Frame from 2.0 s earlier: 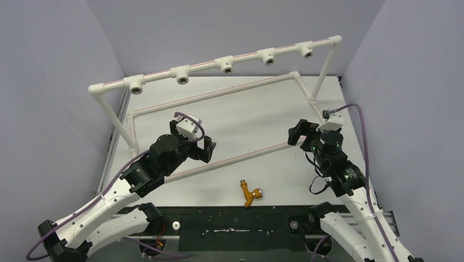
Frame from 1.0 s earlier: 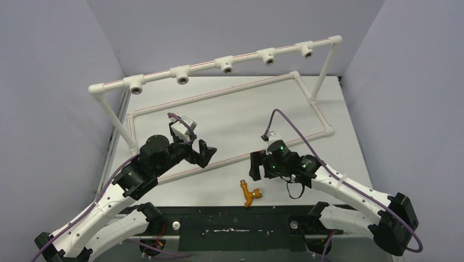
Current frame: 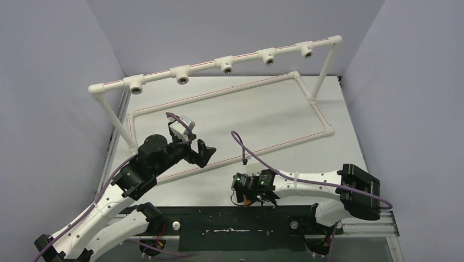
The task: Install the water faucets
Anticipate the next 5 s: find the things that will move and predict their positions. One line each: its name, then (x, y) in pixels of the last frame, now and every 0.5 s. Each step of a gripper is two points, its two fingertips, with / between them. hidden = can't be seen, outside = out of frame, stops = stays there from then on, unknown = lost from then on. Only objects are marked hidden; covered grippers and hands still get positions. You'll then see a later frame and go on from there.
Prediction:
orange faucet with silver knob: (251, 193) (250, 194) (249, 194) hidden (236, 178) (229, 181) (223, 179) (221, 178) (221, 175) (224, 168) (226, 160)
robot's left gripper: (196, 136)/(215, 148) (195, 135)/(214, 148) (195, 136)/(214, 147) (192, 143)/(212, 150) (205, 161)/(221, 164) (216, 168)/(223, 172) (217, 174)/(221, 177) (217, 177)/(219, 178) (217, 177)/(219, 179) (217, 171)/(219, 172) (221, 159)/(222, 161)
robot's right gripper: (242, 196)/(263, 192) (242, 196)/(262, 192) (243, 196)/(261, 192) (242, 189)/(259, 182) (235, 183)/(247, 168) (227, 185)/(235, 165) (222, 180)/(229, 161) (221, 181)/(227, 161) (221, 181)/(228, 161) (233, 168)/(246, 145) (240, 161)/(246, 148)

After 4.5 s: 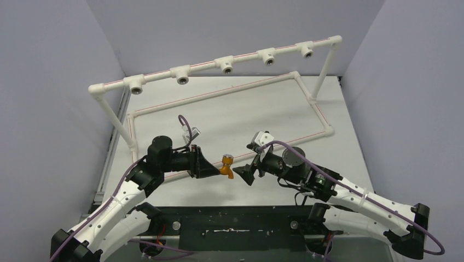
orange faucet with silver knob: (224, 167) (226, 159) (228, 151) (228, 148) (228, 148) (228, 148) (236, 133) (247, 107) (243, 95) (244, 90) (249, 92)
white PVC pipe frame: (218, 111) (218, 111) (218, 111) (218, 111) (218, 111) (218, 111) (218, 111) (218, 111) (218, 113) (219, 119) (220, 123)
robot's left gripper: (218, 170)/(220, 171) (221, 159)/(222, 161) (222, 154)/(222, 156) (223, 152)/(222, 155) (223, 154)/(222, 157) (224, 149)/(223, 156) (214, 112)/(226, 123) (191, 59)/(216, 67) (163, 30)/(190, 31) (157, 62)/(181, 61) (161, 78)/(185, 75)
robot's right gripper: (233, 168)/(247, 146) (239, 162)/(245, 148) (235, 164)/(232, 151) (232, 159)/(230, 151) (231, 156)/(230, 154) (231, 157)/(231, 153) (239, 141)/(240, 137) (250, 113)/(254, 109) (244, 99)/(249, 95) (246, 91)/(251, 88) (246, 102)/(251, 98)

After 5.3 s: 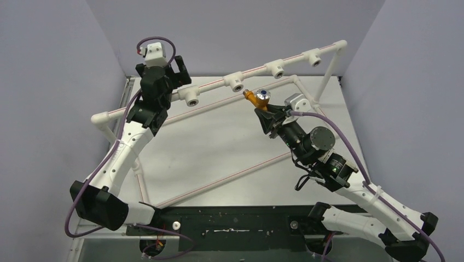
orange faucet with silver knob: (257, 100) (247, 114) (247, 106) (247, 101) stops
robot's right gripper: (257, 108)/(262, 104) (247, 120)/(252, 116) (246, 112)/(251, 109) (245, 107)/(251, 104) stops

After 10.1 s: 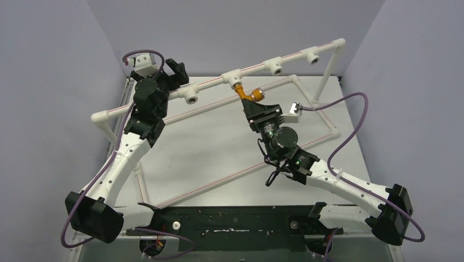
robot's left gripper: (162, 74)/(185, 68) (162, 74)/(185, 68) (161, 74)/(184, 67) (163, 76)/(186, 69) (163, 76)/(186, 69) (164, 75)/(186, 68) (167, 73)/(191, 69) (166, 72)/(190, 68) (167, 71)/(191, 67) (169, 72)/(193, 67) (172, 73)/(195, 67)
robot's right gripper: (245, 99)/(246, 102) (245, 99)/(244, 103) (244, 98)/(242, 102) (246, 92)/(243, 103) (250, 92)/(249, 107) (266, 100)/(282, 108) (262, 109)/(288, 98) (248, 119)/(265, 94) (243, 112)/(250, 91) (247, 100)/(249, 95) (246, 100)/(250, 94)

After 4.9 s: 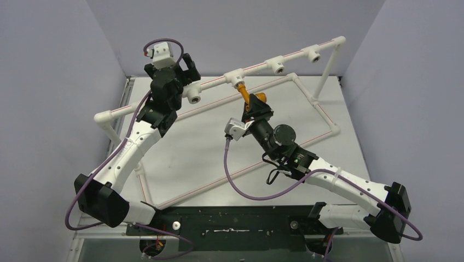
orange faucet with silver knob: (251, 98) (250, 97) (250, 98) (251, 98) (251, 99) (251, 99) (250, 99) (248, 100) (245, 101) (242, 101) (240, 101)
robot's right gripper: (247, 100)/(250, 95) (243, 99)/(250, 93) (242, 95)/(251, 92) (238, 98)/(262, 87) (244, 114)/(265, 91) (243, 114)/(251, 96) (250, 99)/(252, 96) (246, 101)/(253, 97) (243, 101)/(250, 100) (241, 99)/(244, 102) (243, 94)/(251, 103)

